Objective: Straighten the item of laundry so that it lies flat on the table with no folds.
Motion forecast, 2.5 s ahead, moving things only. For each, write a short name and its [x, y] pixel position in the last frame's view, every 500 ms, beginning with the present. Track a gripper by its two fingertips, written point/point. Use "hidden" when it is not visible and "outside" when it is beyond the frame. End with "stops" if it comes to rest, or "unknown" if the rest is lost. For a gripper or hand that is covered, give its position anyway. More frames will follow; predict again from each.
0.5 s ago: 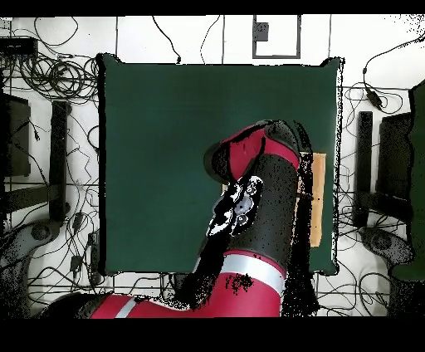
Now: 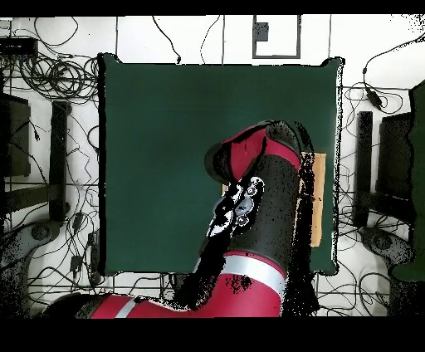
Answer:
gripper: [304, 194]/[315, 199] [301, 193]/[312, 199] [292, 164]/[303, 172] [282, 153]/[293, 161] [272, 151]/[283, 159] [271, 153]/[281, 161]

